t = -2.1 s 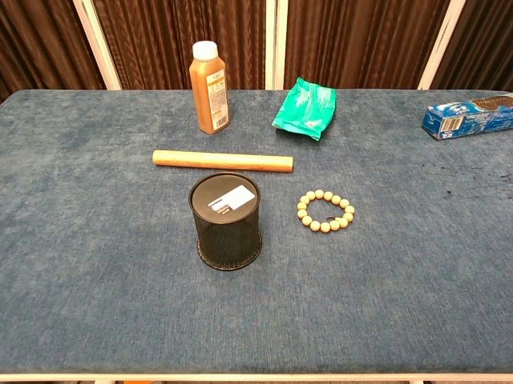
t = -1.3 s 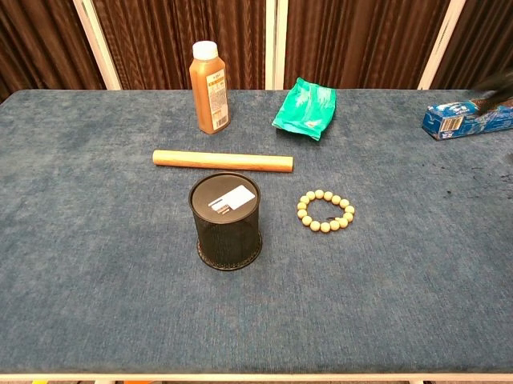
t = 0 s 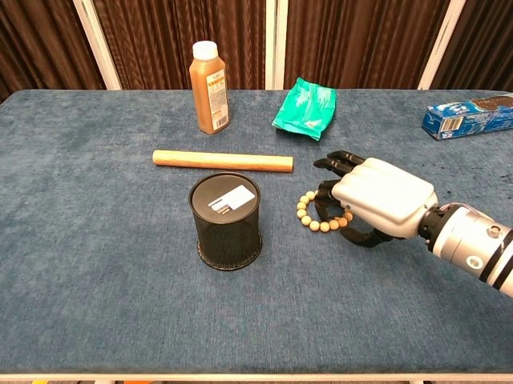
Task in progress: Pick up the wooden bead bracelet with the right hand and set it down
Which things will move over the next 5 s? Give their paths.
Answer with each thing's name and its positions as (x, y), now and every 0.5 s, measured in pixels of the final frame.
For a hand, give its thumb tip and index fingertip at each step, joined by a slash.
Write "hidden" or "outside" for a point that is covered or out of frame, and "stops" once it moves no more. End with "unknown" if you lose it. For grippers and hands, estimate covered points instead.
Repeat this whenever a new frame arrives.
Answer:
wooden bead bracelet: (325, 211) (333, 199) (365, 170) (396, 144) (394, 131) (387, 133) (385, 138) (385, 139) (386, 132) (383, 124) (376, 121)
five-fingered robot hand: (341, 230)/(325, 220) (346, 207)/(339, 200) (378, 164)/(371, 157) (419, 112)/(398, 128) (444, 56)/(396, 112) (429, 70)/(395, 118) (403, 98)/(398, 129) (395, 102)/(398, 132) (396, 100)/(396, 123) (400, 100)/(388, 113) (403, 106)/(375, 107)

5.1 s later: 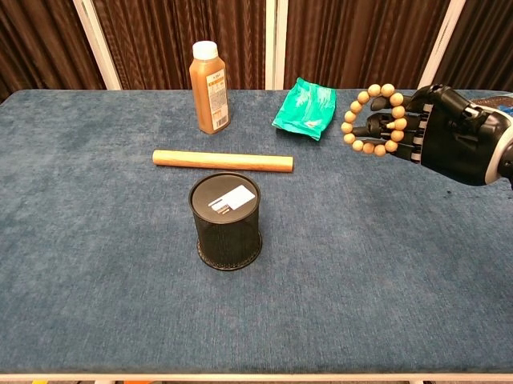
wooden bead bracelet: (374, 120) (369, 123) (375, 124) (381, 125) (377, 125) (373, 123) (377, 113) (377, 115) (374, 128) (372, 143) (359, 176)
five-fingered robot hand: (404, 107)/(373, 106) (399, 85)/(357, 107) (402, 85)/(370, 111) (401, 94)/(383, 113) (397, 103)/(382, 112) (400, 107)/(376, 106) (413, 105)/(377, 89) (419, 109)/(370, 88) (424, 103)/(357, 103) (442, 63)/(357, 121) (395, 118)/(365, 146)

